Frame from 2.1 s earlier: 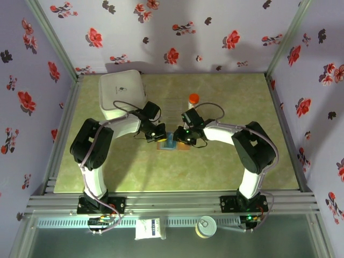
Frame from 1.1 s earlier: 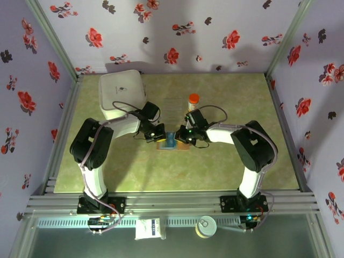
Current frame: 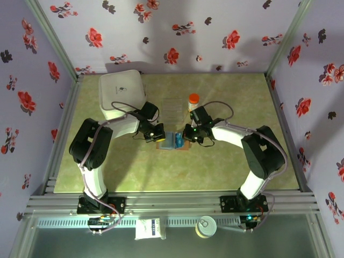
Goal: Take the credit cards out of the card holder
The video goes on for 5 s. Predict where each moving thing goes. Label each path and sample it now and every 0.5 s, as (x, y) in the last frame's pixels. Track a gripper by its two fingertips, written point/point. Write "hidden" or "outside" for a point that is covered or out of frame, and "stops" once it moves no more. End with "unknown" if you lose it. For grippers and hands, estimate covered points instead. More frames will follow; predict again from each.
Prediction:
blue credit card: (180, 140) (176, 140) (176, 140) (179, 133) (176, 121) (173, 113) (173, 114) (173, 119) stops
robot's left gripper: (164, 139)/(164, 139) (163, 139)/(163, 139) (163, 139)/(163, 139) (162, 138)/(163, 137) (154, 138)/(156, 137) (149, 135)/(152, 134) stops
robot's right gripper: (184, 138)/(184, 138) (179, 137)/(180, 137) (180, 137)/(180, 137) (182, 130)/(182, 130) (177, 118)/(177, 118) (173, 110)/(173, 109) (172, 114)/(172, 113) (171, 119)/(171, 118) (172, 118)/(172, 115) (172, 111)/(172, 111) (173, 114)/(173, 114)

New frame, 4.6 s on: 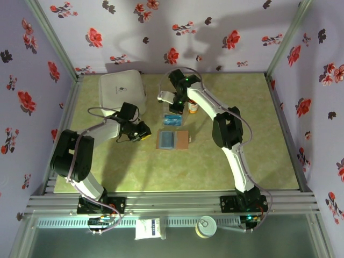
robot's left gripper: (148, 136)/(150, 134) (148, 136)/(150, 135) (148, 136)/(150, 135) (152, 135)/(154, 134) (157, 137)/(158, 136) (159, 139)/(159, 139) (158, 140)/(158, 140) (158, 140)/(158, 140) (158, 140)/(158, 140) (157, 139)/(158, 139) (162, 137)/(167, 135)
robot's right gripper: (172, 111)/(172, 111) (172, 115)/(173, 115) (172, 115)/(172, 114) (168, 115)/(170, 111) (175, 128)/(176, 128) (167, 133)/(171, 133) (167, 138)/(170, 139) (169, 140)/(172, 141) (172, 139)/(174, 140) (173, 141)/(175, 141) (174, 141)/(176, 142)

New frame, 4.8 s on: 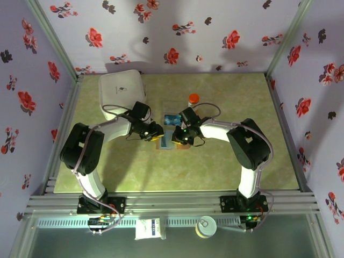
robot's left gripper: (160, 137)/(163, 135) (164, 138)/(169, 135) (168, 134)/(171, 133) (175, 135)/(179, 132) (179, 135)/(184, 132) (179, 135)/(185, 132) (169, 135)/(174, 132) (160, 138)/(162, 137) (161, 139)/(161, 139) stops
robot's right gripper: (174, 141)/(176, 141) (174, 141)/(176, 142) (175, 138)/(177, 139) (186, 135)/(189, 136) (190, 137)/(193, 138) (190, 136)/(193, 138) (180, 135)/(184, 136) (171, 135)/(174, 136) stops

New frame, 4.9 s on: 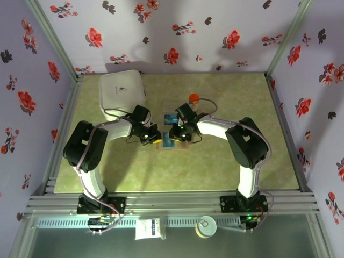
blue credit card: (168, 140) (168, 140) (169, 140) (169, 140) (169, 140) (169, 140) (169, 140) (169, 140) (170, 140) (171, 139) (176, 138)
robot's right gripper: (171, 138)/(174, 139) (171, 137)/(174, 138) (169, 137)/(172, 138) (171, 139)/(174, 140) (172, 136)/(175, 137) (174, 136)/(177, 137) (173, 138)/(176, 139) (173, 139)/(176, 140) (173, 138)/(174, 139) (176, 137)/(177, 138) (180, 136)/(180, 136)

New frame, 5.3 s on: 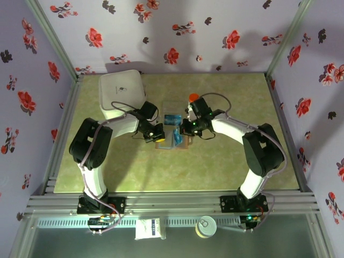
blue credit card: (178, 137) (181, 125) (181, 118) (176, 114) (173, 114) (172, 119) stops
robot's left gripper: (164, 139)/(164, 139) (160, 136)/(160, 136) (156, 138)/(156, 138) (153, 136)/(153, 136) (151, 135)/(151, 135) (150, 136)/(151, 136) (151, 136)/(151, 136) (156, 136)/(156, 136) (158, 139)/(158, 139) stops
robot's right gripper: (181, 133)/(181, 133) (183, 122)/(183, 122) (181, 115)/(181, 115) (175, 111)/(175, 111) (171, 112)/(171, 112) (171, 115)/(171, 113) (171, 113)/(173, 111) (168, 116)/(171, 116) (167, 130)/(171, 131) (164, 132)/(169, 134) (166, 137)/(170, 138)

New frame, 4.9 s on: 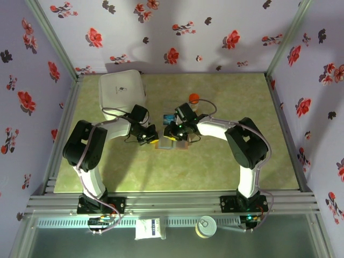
robot's left gripper: (158, 140)/(158, 140) (158, 140)/(158, 140) (158, 140)/(158, 140) (159, 136)/(160, 135) (164, 136)/(167, 134) (165, 139)/(168, 137) (164, 138)/(167, 137) (165, 139)/(167, 138) (169, 134)/(171, 133) (175, 135)/(177, 134) (181, 132)/(184, 131)
robot's right gripper: (165, 136)/(169, 137) (168, 139)/(172, 140) (170, 139)/(174, 141) (171, 140)/(175, 141) (171, 140)/(175, 142) (171, 141)/(175, 142) (172, 141)/(176, 142) (172, 140)/(176, 142) (178, 133)/(182, 135) (185, 132)/(189, 134) (189, 132)/(193, 134)

